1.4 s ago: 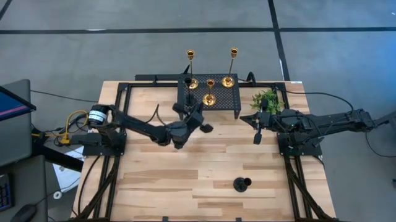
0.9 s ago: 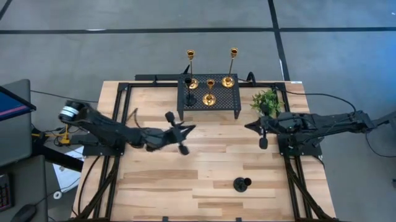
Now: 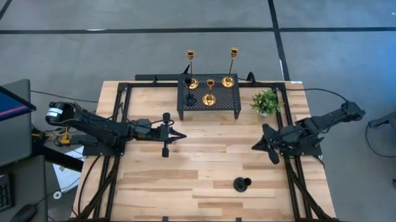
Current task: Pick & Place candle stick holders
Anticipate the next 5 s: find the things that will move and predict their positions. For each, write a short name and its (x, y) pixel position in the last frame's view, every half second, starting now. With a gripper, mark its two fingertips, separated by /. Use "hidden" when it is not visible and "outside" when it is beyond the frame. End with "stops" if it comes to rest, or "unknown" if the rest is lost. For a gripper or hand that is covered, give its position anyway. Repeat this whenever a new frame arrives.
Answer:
black candlestick holder: (242, 184) (242, 184) (242, 184) (242, 184) (242, 185) (238, 182) (235, 161) (234, 132) (232, 109) (231, 101) (231, 97)
robot's right gripper: (252, 148)/(252, 148) (256, 163)/(256, 163) (250, 173)/(249, 171) (246, 186)/(242, 178) (244, 187)/(242, 183) (238, 181)/(238, 181) (234, 159)/(234, 159) (234, 129)/(234, 129) (233, 105)/(233, 105) (228, 92)/(228, 92) (230, 88)/(230, 88)

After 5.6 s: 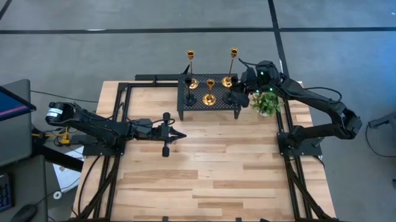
robot's left gripper: (186, 136)/(186, 136) (186, 136)/(186, 136) (186, 136)/(186, 136) (186, 136)/(186, 136) (176, 129)/(176, 129) (164, 125)/(164, 125) (156, 124)/(156, 124) (157, 125)/(157, 125) (158, 128)/(158, 128) stops
robot's right gripper: (230, 89)/(230, 89) (229, 91)/(230, 87) (238, 96)/(239, 90) (246, 103)/(246, 103) (248, 114)/(248, 114) (250, 120)/(250, 120) (253, 121)/(253, 121) (255, 123)/(255, 123) (255, 124)/(255, 124) (250, 123)/(250, 122) (249, 124)/(249, 124)

